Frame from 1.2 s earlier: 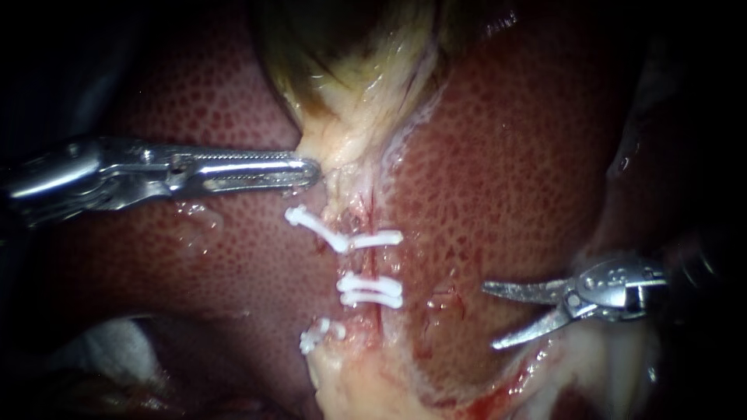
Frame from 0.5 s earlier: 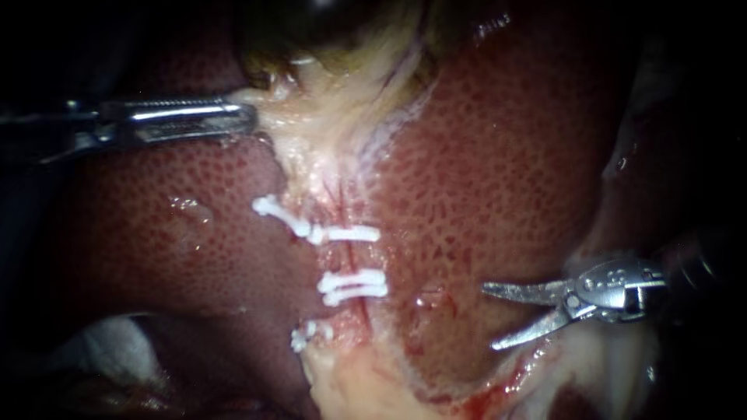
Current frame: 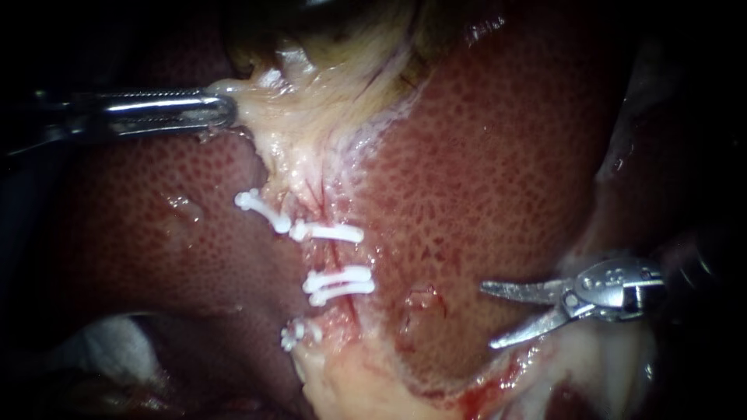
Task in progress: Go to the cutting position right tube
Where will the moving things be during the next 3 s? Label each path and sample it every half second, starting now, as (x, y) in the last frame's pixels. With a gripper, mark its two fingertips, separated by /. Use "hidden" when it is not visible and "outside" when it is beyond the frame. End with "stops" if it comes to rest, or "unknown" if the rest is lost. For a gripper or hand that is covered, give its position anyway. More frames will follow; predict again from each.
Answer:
left gripper: (233, 104)/(233, 118) (235, 104)/(235, 118) (239, 107)/(239, 121) (240, 107)/(240, 121) (241, 107)/(241, 121) (244, 108)/(244, 122) (247, 110)/(247, 124)
right gripper: (480, 286)/(490, 345) (441, 252)/(441, 309) (376, 238)/(363, 290) (351, 246)/(338, 293) (339, 258)/(326, 302) (329, 267)/(314, 309) (321, 267)/(303, 307)

